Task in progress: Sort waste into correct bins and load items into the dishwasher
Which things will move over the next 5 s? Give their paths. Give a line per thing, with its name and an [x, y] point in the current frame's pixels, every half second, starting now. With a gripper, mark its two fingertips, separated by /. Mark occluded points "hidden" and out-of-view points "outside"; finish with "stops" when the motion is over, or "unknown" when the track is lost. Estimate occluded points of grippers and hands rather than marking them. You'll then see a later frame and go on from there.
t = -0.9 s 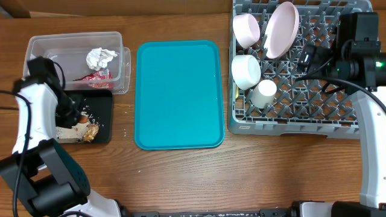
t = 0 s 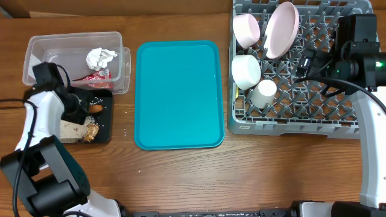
robot's left gripper: [85, 116]/[90, 100] [83, 105]/[99, 89] [86, 69]/[119, 58] [88, 70]/[120, 59] [88, 70]/[120, 59] [88, 70]/[120, 59] [88, 70]/[120, 59] [88, 70]/[120, 59] [88, 70]/[120, 59] [81, 66]/[115, 56] [91, 109]/[126, 106]
robot's right gripper: [302, 67]/[339, 75] [309, 61]/[349, 68] [352, 81]/outside [348, 126]/outside [336, 121]/[385, 129] [298, 95]/[335, 96] [283, 118]/[315, 117] [282, 121]/[313, 120] stops

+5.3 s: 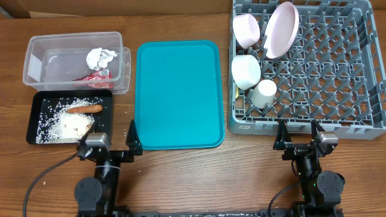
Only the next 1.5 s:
robot's left gripper: [98, 122]/[132, 121] [100, 128]/[132, 125] stops

